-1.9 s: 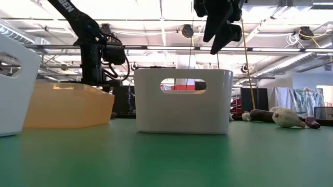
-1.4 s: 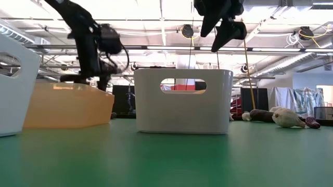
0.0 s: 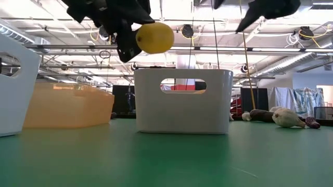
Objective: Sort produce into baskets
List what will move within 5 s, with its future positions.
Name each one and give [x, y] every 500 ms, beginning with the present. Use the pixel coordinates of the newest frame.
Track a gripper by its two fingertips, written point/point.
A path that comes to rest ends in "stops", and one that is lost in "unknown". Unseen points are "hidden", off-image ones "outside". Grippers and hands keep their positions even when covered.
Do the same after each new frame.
yellow lemon: [155, 38] [155, 60] [164, 51] hidden hidden hidden hidden hidden hidden hidden hidden
white garlic bulb: [287, 118] [287, 118] [287, 118] [287, 118] [287, 118] [287, 118] [287, 118] [260, 93] [222, 64] [140, 40] [67, 48]
robot's left gripper: [153, 44]/[151, 25] [150, 63]/[154, 50] [159, 51]/[162, 37] [166, 38]/[167, 19] [147, 14]/outside [130, 28]/[132, 6] [124, 28]/[127, 5] [121, 33]/[124, 11] [117, 27]/[118, 5] [92, 16]/outside [85, 24]/[83, 7]
robot's right gripper: [216, 12]/[238, 32] outside/[257, 15] outside/[251, 14] outside/[248, 16] [262, 39]/[282, 43] [270, 97]/[288, 95] [278, 120]/[298, 118] [277, 114]/[286, 113] [212, 55]/[219, 59] [135, 36]/[141, 45] [64, 40]/[73, 48]

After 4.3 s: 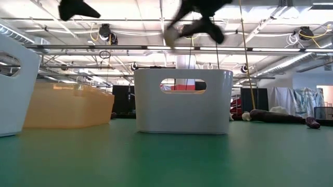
white garlic bulb: [171, 37] [94, 44] [53, 57] [50, 70] hidden hidden hidden hidden hidden hidden hidden
robot's left gripper: [99, 16]/outside [87, 24]/[86, 7] [82, 24]/[79, 6] [82, 24]/[78, 7] [81, 30]/[79, 16] [97, 58]/[99, 53] [102, 98]/[113, 96] [98, 111]/[112, 111] [95, 117]/[108, 118] [99, 116]/[105, 118] [103, 103]/[107, 103]
robot's right gripper: [165, 31]/[171, 38] [92, 42]/[99, 51] [40, 41]/[52, 52] [48, 58]/[64, 71] [74, 42]/[90, 59] outside outside [265, 6]/[266, 10] outside outside outside/[229, 0]

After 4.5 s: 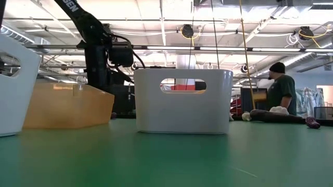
robot's left gripper: [99, 116]/[105, 118] [103, 103]/[107, 103] [95, 61]/[96, 55] [71, 72]/[72, 67] [87, 66]/[87, 54] [107, 73]/[114, 69] [108, 98]/[116, 96] [101, 115]/[110, 116] [101, 118]/[110, 119] [106, 107]/[111, 106] [90, 78]/[91, 72]
robot's right gripper: outside outside/[229, 0] [223, 2]/[226, 7] [224, 13]/[227, 17] [222, 16]/[226, 20] [221, 16]/[225, 22] [222, 10]/[226, 18] [225, 6]/[229, 15] [227, 9]/[231, 18] [232, 15]/[235, 23] [229, 19]/[233, 25]

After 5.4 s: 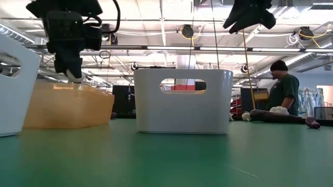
white garlic bulb: hidden hidden hidden hidden hidden hidden hidden hidden hidden [216, 28] [119, 34]
robot's left gripper: [77, 84]/[78, 77] [90, 74]/[91, 63] [145, 21]/[146, 6] [145, 25]/[146, 12] [145, 25]/[146, 12] [144, 26]/[146, 12] [143, 31]/[144, 18] [143, 33]/[145, 20] [142, 35]/[143, 23] [137, 39]/[137, 27] [109, 44]/[111, 36]
robot's right gripper: [224, 29]/[228, 33] [217, 34]/[221, 40] [265, 26]/[271, 36] outside outside outside outside outside [328, 71]/outside [203, 14]/[209, 29] [110, 24]/[116, 34]

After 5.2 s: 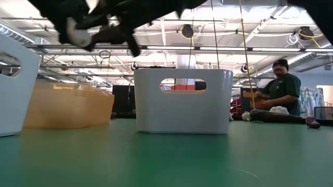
white garlic bulb: [79, 35] [59, 50] hidden hidden hidden hidden hidden hidden hidden hidden hidden
robot's left gripper: [92, 51]/[94, 45] [82, 54]/[84, 50] [94, 53]/[97, 48] [143, 71]/[148, 64] [179, 74]/[186, 67] [184, 90]/[192, 86] [185, 99]/[192, 96] [183, 100]/[193, 97] [175, 111]/[189, 110] [172, 114]/[183, 115] [172, 115]/[181, 115]
robot's right gripper: [80, 29]/[87, 39] [62, 36]/[74, 52] [125, 26]/[136, 42] [219, 26]/[221, 31] [260, 40]/[261, 47] [262, 45]/[266, 55] [249, 53]/[257, 62] [250, 55]/[255, 62] [250, 55]/[254, 62] [245, 51]/[250, 59] [236, 43]/[241, 52]

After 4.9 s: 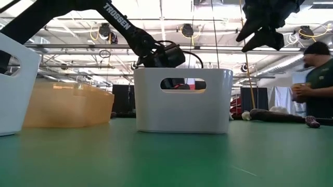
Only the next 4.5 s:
robot's left gripper: [172, 115]/[182, 115] [173, 112]/[177, 112] [174, 81]/[174, 81] [157, 74]/[162, 72] [118, 60]/[124, 58] [111, 65]/[117, 62] [117, 61]/[122, 57] [121, 58]/[127, 54] stops
robot's right gripper: [236, 43]/[241, 52] [236, 43]/[242, 52] [236, 43]/[242, 53] [209, 63]/[217, 70] [194, 89]/[201, 91] [248, 93]/[259, 91] [263, 98]/[269, 96] [279, 103]/[278, 99] [282, 106]/[280, 104] [284, 115]/[280, 114]

